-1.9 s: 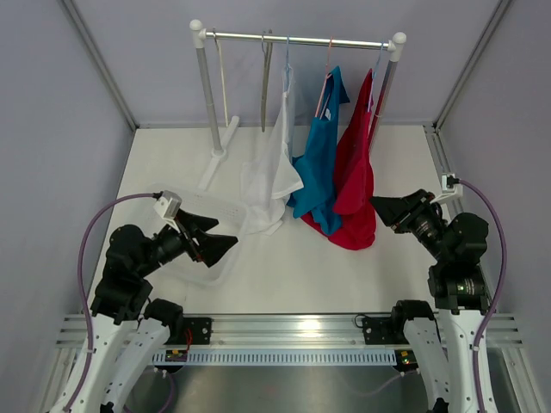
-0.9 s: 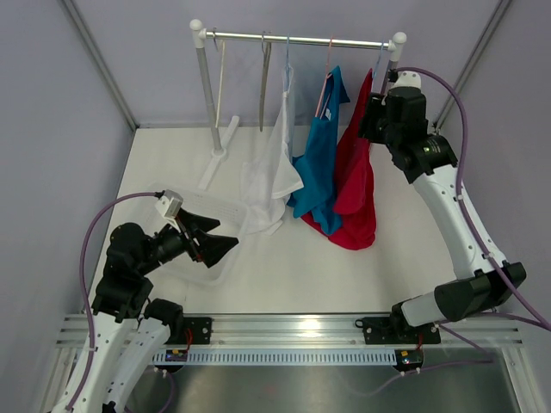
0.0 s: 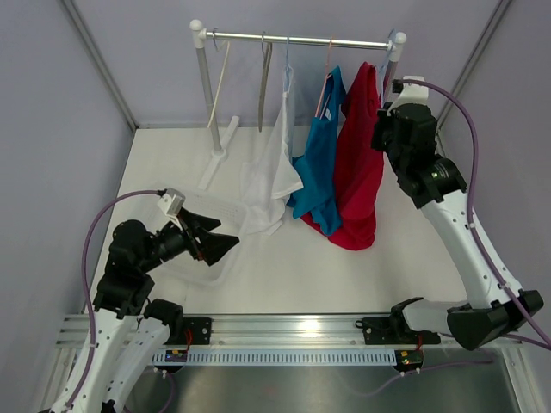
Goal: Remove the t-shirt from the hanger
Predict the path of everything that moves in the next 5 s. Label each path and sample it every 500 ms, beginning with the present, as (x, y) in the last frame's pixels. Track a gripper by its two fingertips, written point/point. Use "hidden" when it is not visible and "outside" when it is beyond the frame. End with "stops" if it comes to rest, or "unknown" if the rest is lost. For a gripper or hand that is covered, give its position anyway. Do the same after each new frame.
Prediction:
red t-shirt: (356, 170) (355, 191) (352, 208) (353, 228) (351, 235) (349, 232) (343, 205) (341, 194) (343, 214) (339, 219) (337, 223)
light blue wire hanger: (380, 93) (375, 150) (365, 163) (358, 170) (358, 176) (353, 178) (339, 151) (332, 138) (337, 166) (334, 170) (331, 173)
robot's left gripper: (221, 221)/(238, 237) (228, 217)/(242, 230) (319, 209)/(341, 224) (348, 182)/(373, 193) (347, 163)/(368, 170) (350, 166)/(362, 170) (333, 139)/(333, 139) (331, 127)/(331, 127) (339, 159)/(339, 159) (336, 162)/(336, 163) (329, 165)/(329, 165)
robot's right gripper: (379, 126)/(379, 126) (373, 182)/(373, 182) (368, 211)/(368, 211) (363, 221)/(363, 221) (361, 229)/(361, 229) (354, 234)/(360, 230) (340, 249)/(354, 236) (336, 244)/(349, 233) (339, 182)/(344, 179) (313, 188)/(320, 184) (307, 191)/(309, 190)

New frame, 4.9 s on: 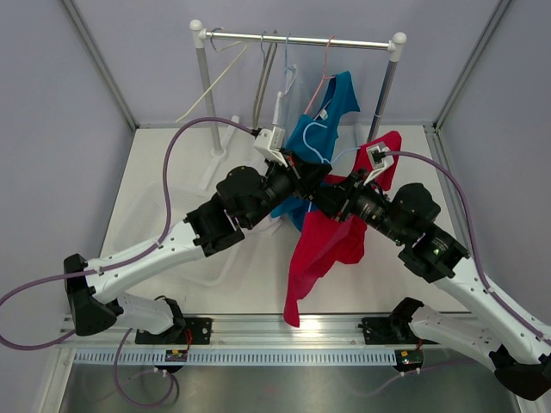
red t-shirt: (337, 223) (337, 221) (348, 197) (351, 195) (349, 195) (336, 203) (347, 200) (369, 193) (375, 188) (357, 138) (278, 140)
light blue wire hanger: (330, 173) (338, 172) (356, 151) (361, 146) (362, 145) (354, 134) (370, 166) (397, 218) (414, 254) (409, 275) (396, 266)
robot's left gripper: (329, 165)/(330, 165) (311, 168)/(336, 175) (296, 237)/(309, 260) (302, 257)/(306, 263) (304, 255)/(304, 255) (290, 273)/(290, 273) (300, 265)/(300, 265) (355, 191)/(369, 202) (384, 154)/(387, 156) (371, 111)/(372, 112) (112, 16)/(113, 16)
robot's right gripper: (307, 190)/(310, 189) (313, 192)/(313, 192) (328, 164)/(328, 164) (333, 161)/(333, 161) (334, 159)/(334, 159) (349, 114)/(349, 114) (346, 143)/(346, 143) (391, 236)/(391, 236) (415, 283)/(415, 283) (413, 332)/(413, 332) (380, 286)/(380, 286)

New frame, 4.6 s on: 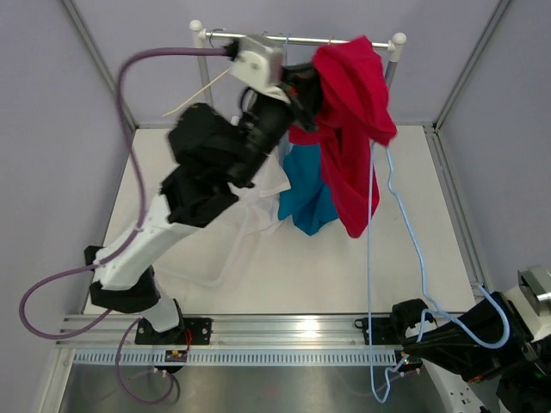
red t-shirt: (350, 120) (250, 147) (163, 175) (182, 203) (189, 231) (202, 239) stops
light blue wire hanger: (405, 280) (393, 260) (381, 244) (379, 244) (352, 204) (341, 162) (343, 119) (345, 97) (352, 97) (354, 98) (350, 98)
robot's left gripper: (329, 60)/(330, 60) (88, 48)/(90, 48) (131, 121)/(133, 121) (146, 156)/(147, 156) (154, 211)/(165, 207) (147, 227)/(179, 214) (186, 225)/(215, 228) (191, 229)/(219, 236) stops
robot's right gripper: (407, 337)/(407, 337) (377, 281)/(377, 281) (369, 277)/(369, 277) (367, 280)/(367, 280) (340, 216)/(340, 216) (328, 163)/(328, 163) (335, 119)/(335, 119) (337, 94)/(337, 94) (346, 92)/(346, 92) (353, 106)/(362, 114) (352, 118)/(357, 120)

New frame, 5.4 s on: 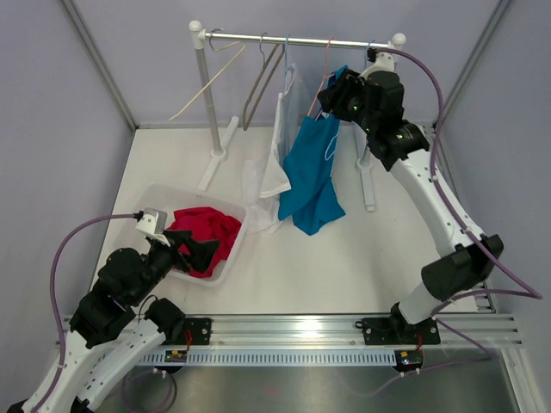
teal t-shirt: (314, 159) (315, 159) (319, 158) (321, 170) (324, 178) (330, 196) (328, 203) (323, 201) (327, 192) (328, 186) (317, 186)
light blue wire hanger: (352, 100) (356, 100) (357, 100) (371, 109) (370, 112) (369, 112) (371, 112) (368, 114) (366, 112) (366, 109) (368, 108)
pink wire hanger: (323, 91) (323, 91) (320, 92) (328, 117) (340, 138) (351, 157) (352, 165) (347, 174) (367, 204) (389, 235) (396, 250)
white clothes rack: (297, 103) (297, 103) (297, 103) (302, 111) stops
robot's left gripper: (192, 231)/(219, 240) (193, 231)/(219, 240) (193, 231)/(220, 240) (199, 231)/(225, 240) (233, 221)/(253, 233) (304, 247)/(327, 272) (329, 252)/(351, 278) (329, 294)/(329, 294) (309, 284)/(309, 284) (322, 182)/(329, 185) (314, 146)/(322, 148)
robot's right gripper: (321, 95)/(334, 99) (313, 98)/(323, 101) (315, 100)/(315, 100) (321, 117)/(321, 117) (327, 143)/(327, 143) (345, 172)/(345, 172) (343, 179)/(343, 179) (339, 175)/(339, 175) (340, 181)/(340, 181) (378, 247)/(378, 247) (390, 267)/(390, 267)

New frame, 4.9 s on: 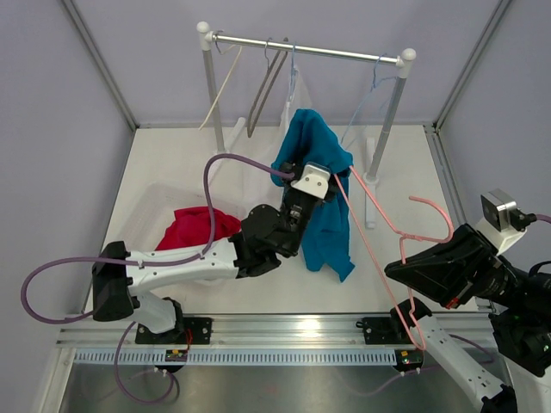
teal t-shirt: (319, 189) (310, 160) (295, 137) (225, 177) (169, 196) (173, 213) (183, 228) (183, 235) stops
pink wire hanger: (394, 250) (410, 252) (415, 238) (404, 229) (391, 220) (375, 185) (350, 155) (334, 133) (335, 112) (332, 103) (333, 107)
robot's left gripper: (306, 149)/(332, 158) (326, 130)/(328, 131) (266, 67)/(267, 68) (175, 115)/(176, 115) (127, 139)/(128, 139) (145, 183)/(146, 182) (157, 232)/(170, 222) (166, 217)/(188, 200) (186, 215)/(209, 211) (215, 235)/(234, 248) (214, 235)/(233, 248)
robot's right gripper: (388, 265)/(388, 265) (413, 286)/(413, 286) (404, 255)/(404, 255) (392, 243)/(392, 243) (385, 237)/(385, 237) (372, 204)/(372, 204) (338, 157)/(338, 157) (322, 132)/(322, 132) (327, 109)/(327, 109) (325, 99)/(325, 99) (330, 102)/(341, 110)

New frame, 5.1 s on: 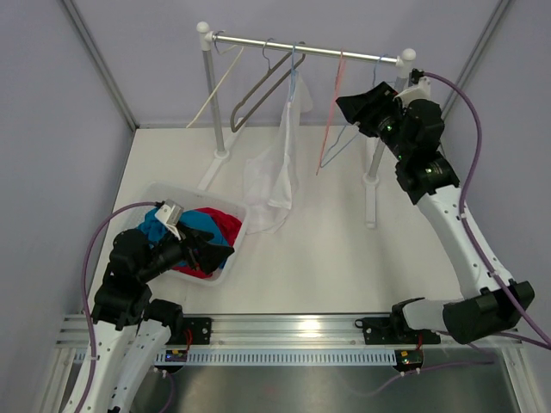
white t-shirt: (275, 167) (274, 167) (273, 169) (275, 170) (277, 170) (276, 170) (279, 170) (279, 169) (279, 169) (283, 167) (287, 164)
light blue wire hanger: (362, 114) (366, 110) (366, 109) (367, 110) (365, 113) (371, 114) (371, 114) (373, 112) (380, 111) stops
robot's right gripper: (340, 100)/(352, 108) (308, 96)/(313, 97) (285, 93)/(297, 94) (286, 88)/(296, 89) (288, 88)/(295, 89) (284, 91)/(303, 93) (290, 105)/(316, 107) (291, 93)/(315, 96) (292, 90)/(308, 91) (294, 74)/(305, 75) (297, 82)/(297, 82)

